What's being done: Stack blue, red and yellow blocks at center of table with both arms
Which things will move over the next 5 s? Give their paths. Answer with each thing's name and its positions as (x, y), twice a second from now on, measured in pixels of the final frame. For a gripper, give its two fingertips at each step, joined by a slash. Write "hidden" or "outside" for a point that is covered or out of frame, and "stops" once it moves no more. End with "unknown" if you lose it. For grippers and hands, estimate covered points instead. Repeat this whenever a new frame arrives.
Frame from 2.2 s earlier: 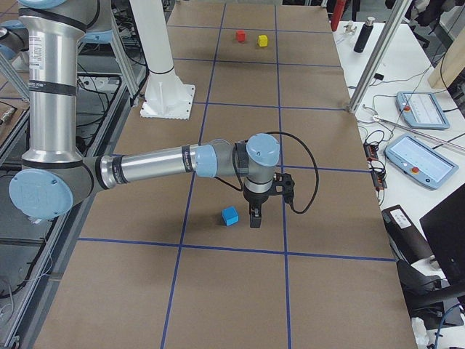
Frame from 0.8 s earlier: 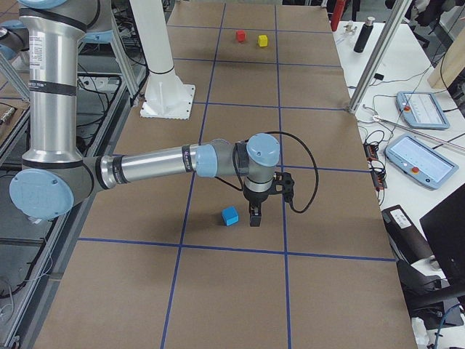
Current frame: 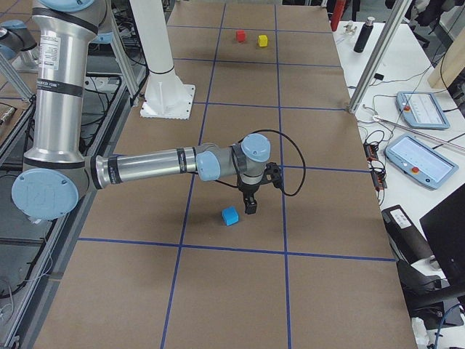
blue block: (230, 216) (230, 216) (230, 216) (230, 216) (230, 216) (230, 216) (230, 216) (239, 197) (256, 161) (270, 127) (269, 100)
robot's right gripper: (242, 190)/(248, 211) (232, 194)/(240, 213) (228, 196)/(235, 214) (224, 206)/(231, 223) (225, 207)/(233, 226) (226, 204)/(234, 222) (227, 209)/(233, 221) (230, 207)/(235, 217) (258, 169)/(261, 179) (271, 119)/(271, 127) (269, 96)/(269, 103)

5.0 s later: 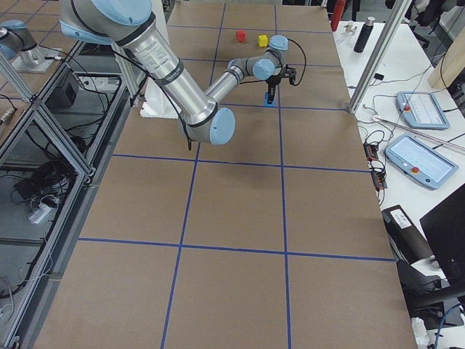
robot's left gripper: outside outside outside outside outside outside outside/(260, 2) (264, 17)/(264, 23) (256, 22)/(257, 29) (246, 26)/(250, 32) (240, 29)/(244, 34)
robot's right gripper: (269, 96)/(269, 103) (265, 98)/(265, 105) (265, 100)/(264, 106) (265, 99)/(264, 105) (263, 99)/(263, 105) (263, 99)/(263, 106) (265, 91)/(264, 103) (263, 98)/(262, 112) (261, 110)/(260, 125) (260, 115)/(258, 129) (260, 118)/(258, 132)

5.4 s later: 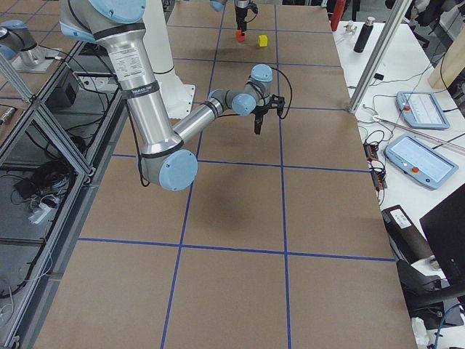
red block: (240, 36) (243, 37) (245, 38) (250, 44) (262, 61) (271, 77) (268, 86) (265, 93) stops
robot's left gripper: (239, 30)/(243, 36) (238, 32)/(241, 38) (240, 34)/(242, 38) (249, 42)/(250, 45) (261, 58)/(261, 63) (271, 76)/(271, 81) (266, 86)/(266, 92) (264, 89)/(264, 96) stops
robot's right gripper: (260, 119)/(258, 133) (260, 120)/(257, 135) (261, 121)/(259, 135) (264, 131)/(263, 146) (268, 152)/(269, 168) (270, 161)/(270, 178) stops

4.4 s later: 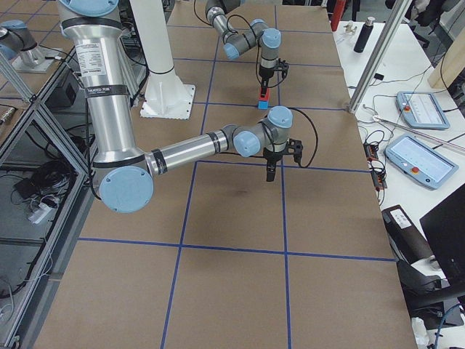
robot's left gripper: (263, 91)/(262, 97) (263, 92)/(262, 98) (263, 92)/(262, 98) (263, 92)/(262, 98) (263, 92)/(262, 98) (263, 92)/(262, 98) (263, 92)/(262, 98) (263, 88)/(262, 99) (264, 75)/(263, 85) (268, 41)/(267, 49) (268, 25)/(268, 33)

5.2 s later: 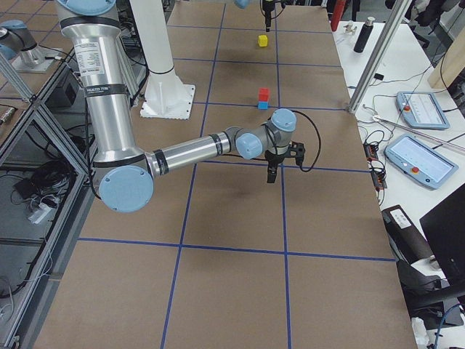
yellow block: (263, 41) (263, 41) (263, 41) (263, 41) (263, 42) (264, 54) (265, 66) (266, 76) (265, 81) (265, 86) (265, 86)
robot's left gripper: (267, 25)/(268, 32) (266, 28)/(267, 35) (265, 33)/(268, 39) (262, 38)/(264, 45) (261, 40)/(263, 45) (267, 41)/(269, 45) (268, 54)/(268, 59) (263, 76)/(263, 81) (262, 82)/(263, 88) stops

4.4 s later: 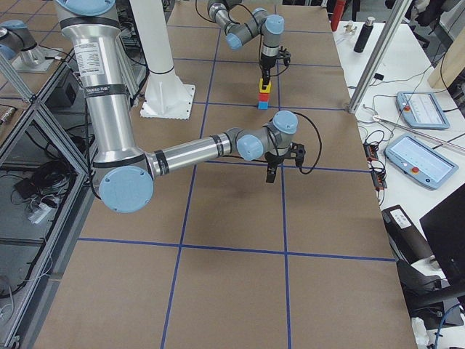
robot's left gripper: (263, 83)/(263, 89) (263, 83)/(263, 89) (264, 83)/(264, 89) (263, 84)/(263, 90) (263, 85)/(263, 90) (263, 84)/(263, 91) (263, 84)/(263, 90) (262, 85)/(262, 91) (262, 82)/(262, 92) (262, 78)/(262, 88) (264, 57)/(263, 66)

